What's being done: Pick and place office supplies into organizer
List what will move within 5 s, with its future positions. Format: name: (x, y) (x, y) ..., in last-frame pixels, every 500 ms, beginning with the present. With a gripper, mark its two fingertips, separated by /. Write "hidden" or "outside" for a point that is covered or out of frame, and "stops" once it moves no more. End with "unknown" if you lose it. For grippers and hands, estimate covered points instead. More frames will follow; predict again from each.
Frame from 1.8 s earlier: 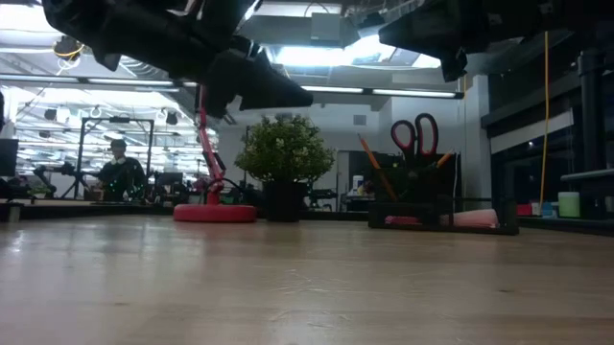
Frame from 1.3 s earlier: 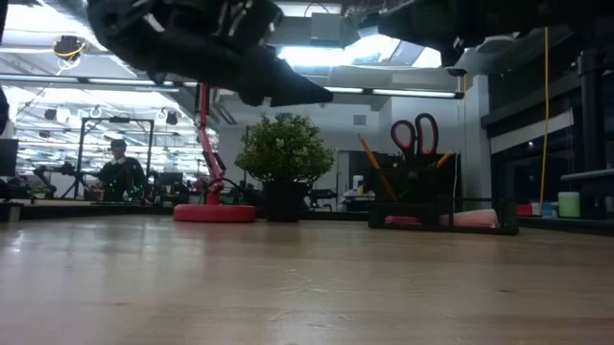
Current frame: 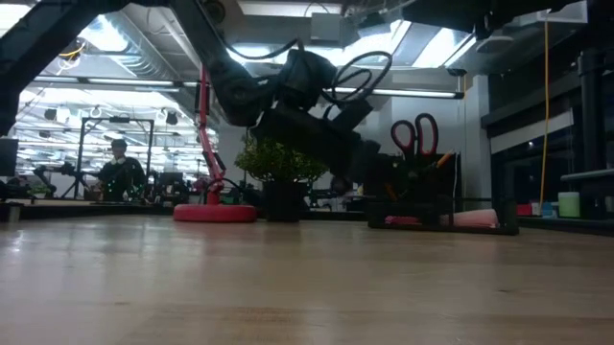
robot's left gripper: (391, 175)/(394, 176) (384, 178)/(387, 179) (385, 179)/(387, 181) (384, 181)/(387, 182) (382, 185)/(385, 186) (381, 186)/(385, 189) (383, 181)/(387, 183) (387, 107)/(387, 107) (306, 30)/(306, 30) (212, 22)/(211, 22) (183, 42)/(183, 42)
robot's right gripper: (402, 23)/(402, 23) (402, 23)/(402, 23) (402, 23)/(402, 23) (402, 23)/(402, 23) (402, 23)/(402, 23) (402, 23)/(402, 23) (402, 23)/(402, 23) (407, 25)/(407, 26) (417, 29)/(417, 29) outside (452, 13)/(452, 13)

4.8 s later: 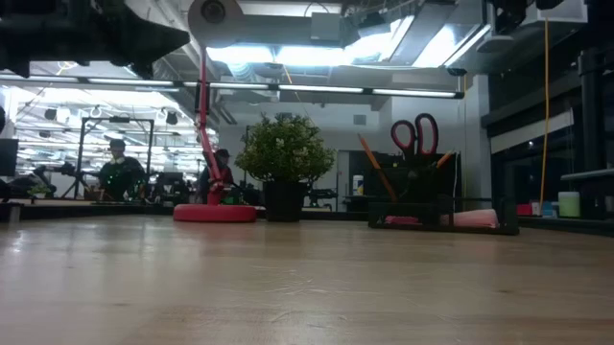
robot's left gripper: (189, 37)/(188, 37) (183, 52)/(183, 52) (180, 68)/(180, 68) (177, 92)/(177, 92) stops
robot's right gripper: outside (457, 27)/(457, 27) (476, 58)/(476, 58) (478, 73)/(478, 73) (482, 67)/(482, 67) (499, 36)/(499, 36) (499, 39)/(497, 40) (499, 47)/(497, 49) (503, 56)/(501, 57) (506, 61)/(504, 64) (506, 61)/(503, 64)

